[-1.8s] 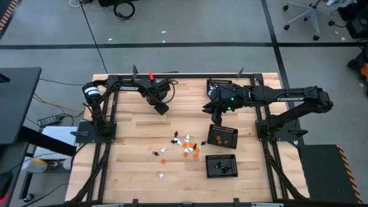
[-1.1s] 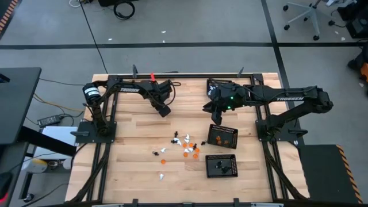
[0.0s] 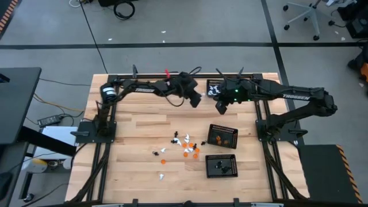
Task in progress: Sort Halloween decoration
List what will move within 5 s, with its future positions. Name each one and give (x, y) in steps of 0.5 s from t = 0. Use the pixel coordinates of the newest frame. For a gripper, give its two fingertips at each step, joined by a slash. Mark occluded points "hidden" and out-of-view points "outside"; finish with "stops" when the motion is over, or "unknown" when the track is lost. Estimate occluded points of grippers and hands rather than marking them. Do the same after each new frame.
white ghost decoration: (203, 94) (209, 92) (216, 90) (220, 90) stops
robot's left gripper: (200, 95)/(201, 96) (214, 88)/(215, 89) (214, 89)/(215, 89) (215, 85)/(217, 88) (215, 86)/(216, 90) (206, 96)/(207, 98) (179, 112)/(179, 113) (163, 127)/(163, 128) (158, 127)/(159, 128) (152, 126)/(153, 127) (153, 127)/(154, 128)
robot's right gripper: (213, 99)/(214, 96) (215, 107)/(216, 105) (215, 109)/(217, 107) (217, 109)/(219, 106) (216, 123)/(217, 120) (217, 130)/(217, 127) (201, 135)/(201, 132) (182, 139)/(183, 136) (173, 138)/(172, 131) (177, 137)/(175, 131) (177, 136)/(175, 131)

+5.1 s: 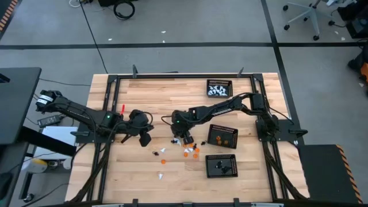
robot's left gripper: (153, 127)/(154, 128) (153, 127)/(154, 128) (153, 127)/(153, 128) (155, 119)/(155, 120) (157, 115)/(157, 116) (157, 115)/(158, 116) (157, 115)/(158, 116) (162, 126)/(162, 128) (154, 128)/(154, 129) (151, 124)/(151, 125) (156, 123)/(156, 124)
robot's right gripper: (177, 136)/(175, 132) (177, 133)/(176, 133) (177, 130)/(177, 130) (194, 143)/(194, 143) (218, 164)/(217, 164) (223, 167)/(222, 165) (226, 170)/(225, 166) (214, 170)/(216, 167) (190, 155)/(191, 151) (178, 137)/(178, 133) (187, 140)/(186, 136)

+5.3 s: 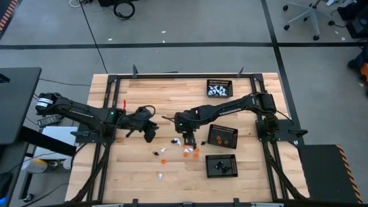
robot's left gripper: (157, 125)/(159, 128) (153, 132)/(154, 136) (149, 131)/(150, 134) stops
robot's right gripper: (183, 136)/(183, 129) (183, 137)/(189, 131) (184, 139)/(189, 132) (187, 141)/(191, 135) (189, 141)/(191, 136) (190, 140)/(191, 135) (189, 138)/(190, 136) (190, 137)/(190, 135) (194, 141)/(191, 133) stops

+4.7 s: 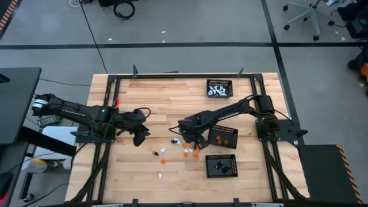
robot's left gripper: (149, 131)/(150, 134) (149, 131)/(150, 134) (149, 131)/(150, 134) (149, 131)/(150, 134) (149, 131)/(150, 134) (149, 130)/(151, 134) (150, 128)/(151, 131) (150, 127)/(152, 130) (151, 126)/(153, 129) stops
robot's right gripper: (194, 141)/(191, 134) (193, 139)/(192, 136) (193, 138)/(192, 136) (193, 130)/(192, 128) (205, 105)/(205, 103) (216, 88)/(217, 86) (224, 92)/(225, 90) (224, 92)/(225, 91) (223, 90)/(224, 88) (221, 94)/(222, 92) (221, 93)/(224, 90)

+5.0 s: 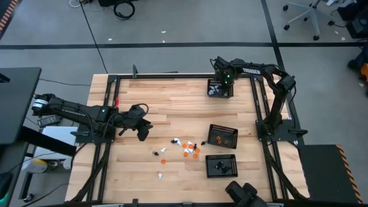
robot's right gripper: (221, 93)/(224, 90) (209, 96)/(212, 92) (193, 124)/(195, 119) (191, 154)/(191, 148) (192, 164)/(192, 157) (195, 162)/(193, 155) (197, 160)/(195, 155) (195, 159)/(194, 155) (193, 152)/(192, 148) (204, 145)/(203, 141) (213, 139)/(212, 135)

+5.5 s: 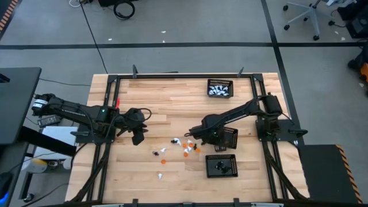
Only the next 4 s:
robot's right gripper: (221, 140)/(220, 136) (222, 141)/(222, 136) (212, 137)/(213, 131) (192, 142)/(191, 136) (187, 147)/(186, 141) (181, 147)/(180, 141) (186, 149)/(185, 143) (184, 148)/(184, 144) (184, 146)/(184, 143)

